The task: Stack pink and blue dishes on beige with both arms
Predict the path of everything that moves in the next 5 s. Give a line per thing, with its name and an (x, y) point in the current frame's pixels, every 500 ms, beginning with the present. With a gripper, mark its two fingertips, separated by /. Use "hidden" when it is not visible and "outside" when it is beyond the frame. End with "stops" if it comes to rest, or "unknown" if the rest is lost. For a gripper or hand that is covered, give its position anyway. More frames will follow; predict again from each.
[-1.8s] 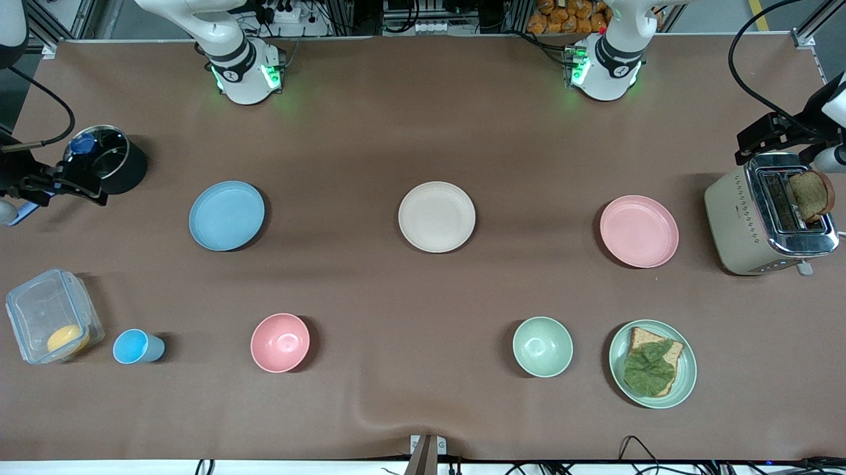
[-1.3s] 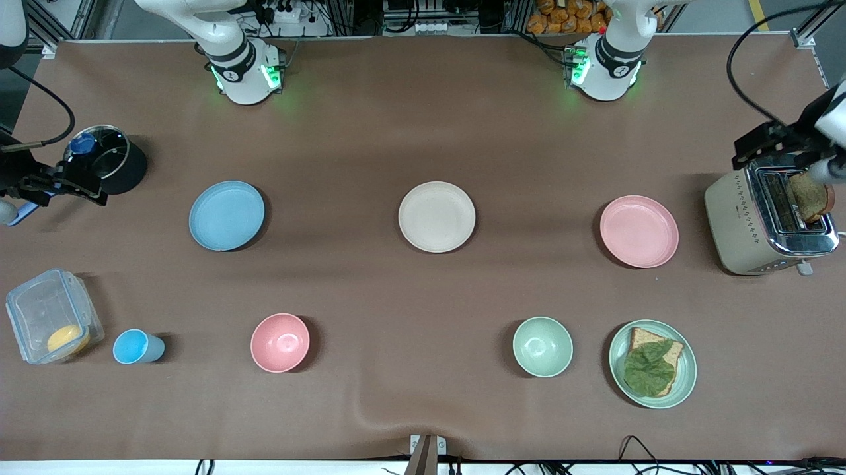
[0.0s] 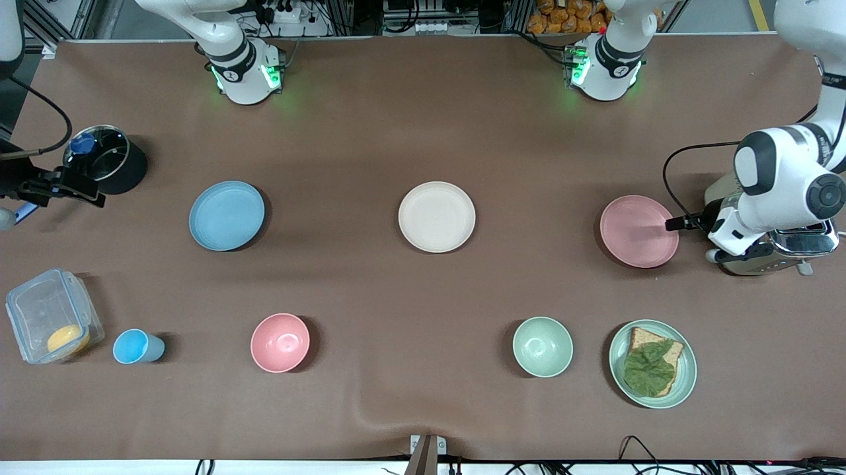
pink plate: (638, 231) (638, 231) (638, 231) (640, 232) (624, 233) (566, 228) (488, 218) (446, 214) (437, 212) stops
robot's left gripper: (668, 227)/(701, 222) (661, 229)/(693, 224) (661, 230)/(692, 224) (667, 229)/(679, 227) (664, 230)/(666, 230) (614, 225)/(616, 225) (510, 211)/(511, 211) (481, 213)/(482, 213) (470, 206)/(472, 206) stops
robot's right gripper: (50, 202)/(101, 203) (74, 218)/(117, 219) (117, 229)/(153, 226) (153, 229)/(184, 220) (172, 228)/(201, 218) (187, 226)/(206, 219) (196, 220)/(199, 219) (192, 222)/(193, 221) stops

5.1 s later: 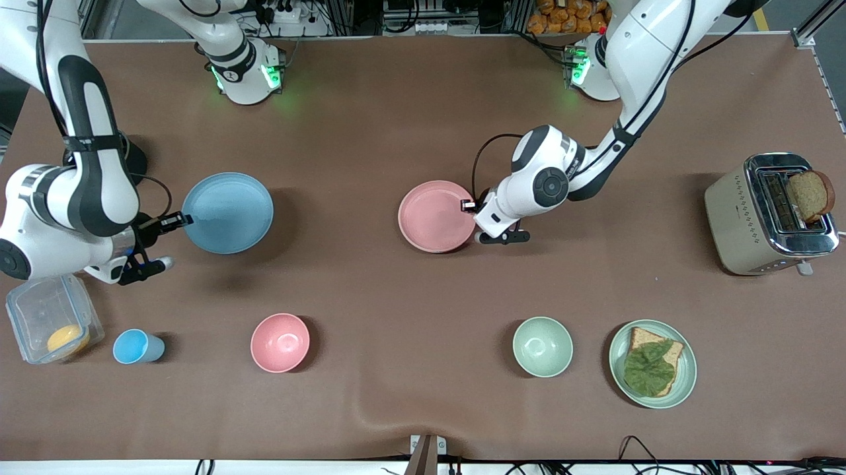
blue plate: (227, 212) (257, 210) (287, 209) (364, 211) (416, 208) (432, 205) (434, 208) stops
robot's left gripper: (468, 209)/(473, 209) (460, 216)/(488, 215) (558, 223)/(600, 219) (641, 231)/(689, 221) (691, 212)/(745, 203) (713, 203)/(769, 195) (712, 199)/(767, 191) stops
robot's right gripper: (188, 219)/(190, 219) (200, 219)/(201, 219) (248, 214)/(250, 213) (331, 209)/(333, 209) (381, 208)/(383, 207) (398, 205)/(400, 205) (407, 205)/(408, 205) (387, 215)/(408, 212) (321, 232)/(349, 230) (239, 244)/(272, 242) (164, 251)/(205, 249)

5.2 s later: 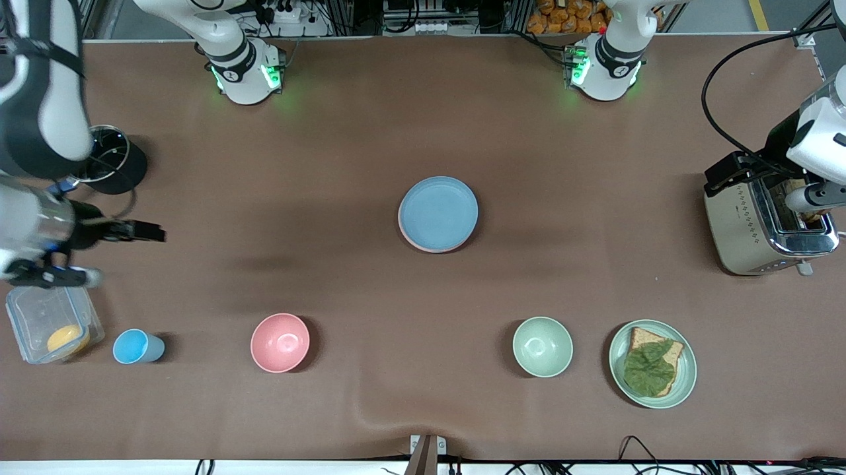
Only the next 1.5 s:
robot's right gripper: (119, 236)/(162, 236) (44, 204)/(93, 207) stops

